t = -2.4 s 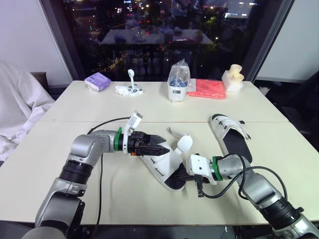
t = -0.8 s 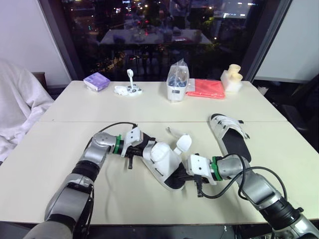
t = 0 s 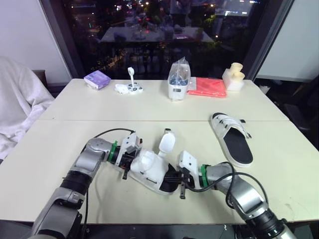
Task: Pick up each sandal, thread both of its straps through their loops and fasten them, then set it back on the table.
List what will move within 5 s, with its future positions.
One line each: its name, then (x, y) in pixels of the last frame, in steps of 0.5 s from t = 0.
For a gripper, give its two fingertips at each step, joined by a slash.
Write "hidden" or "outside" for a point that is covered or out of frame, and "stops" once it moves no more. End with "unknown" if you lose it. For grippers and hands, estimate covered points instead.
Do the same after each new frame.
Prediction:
white and black sandal: (149, 169) (145, 171) (145, 172) (143, 172) stops
left gripper: (147, 168)/(147, 166) (148, 167)/(148, 165) (147, 169)/(147, 167) (148, 173)/(148, 171) (131, 164)/(131, 162) (124, 166)/(126, 150) (134, 152)/(136, 147) (132, 151)/(138, 147) (130, 150)/(136, 146) (133, 164)/(132, 161) (135, 162)/(138, 158)
right gripper: (159, 178)/(159, 175) (164, 168)/(164, 165) (169, 171)/(169, 168) (163, 175)/(163, 173) stops

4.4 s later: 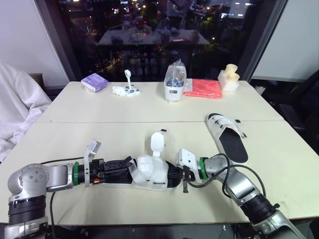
left gripper: (133, 164)/(131, 161) (135, 163)/(138, 160) (134, 157)/(139, 153) (134, 156)/(136, 154) (140, 144)/(141, 142) (148, 141)/(150, 139) (152, 141)/(153, 139) (149, 147)/(148, 144) (150, 154)/(142, 146) (147, 154)/(140, 141) (149, 150)/(147, 141)

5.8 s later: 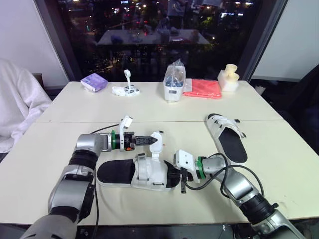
left gripper: (154, 142)/(158, 140) (160, 133)/(163, 131) (166, 124)/(168, 122) (169, 125)/(170, 123) (168, 139)/(168, 137) (165, 158)/(165, 156) (156, 187)/(163, 167) (156, 200)/(162, 174) (165, 201)/(162, 183) (166, 201)/(161, 191) (163, 202)/(158, 198)

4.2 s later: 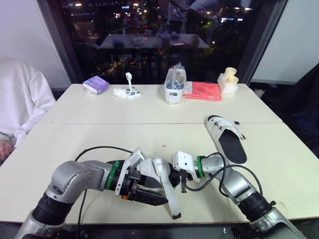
left gripper: (168, 201)/(162, 187) (165, 201)/(160, 194) (166, 202)/(161, 198) (173, 201)/(169, 199) (180, 201)/(176, 199) (170, 185)/(168, 184) (161, 170)/(159, 170) (161, 162)/(159, 162) (161, 163)/(159, 162) (162, 165)/(160, 164) (162, 166)/(160, 165)

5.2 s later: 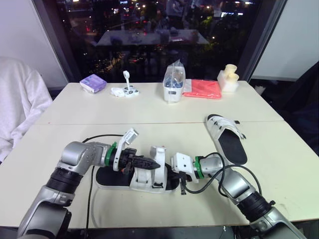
left gripper: (161, 166)/(159, 165) (160, 170)/(159, 168) (158, 170)/(157, 169) (158, 175)/(157, 173) (159, 183)/(159, 181) (146, 203)/(153, 180) (141, 216)/(148, 187) (148, 215)/(152, 192) (157, 210)/(157, 195) (155, 212)/(155, 207) (156, 203)/(157, 200)

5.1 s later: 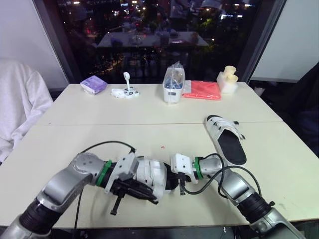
left gripper: (156, 200)/(157, 198) (158, 179)/(158, 176) (159, 163)/(158, 161) (163, 167)/(156, 151) (161, 148)/(149, 141) (164, 146)/(154, 137) (166, 146)/(159, 138) (166, 148)/(164, 145) (166, 145)/(165, 143) (164, 146)/(164, 144) (160, 152)/(157, 149)

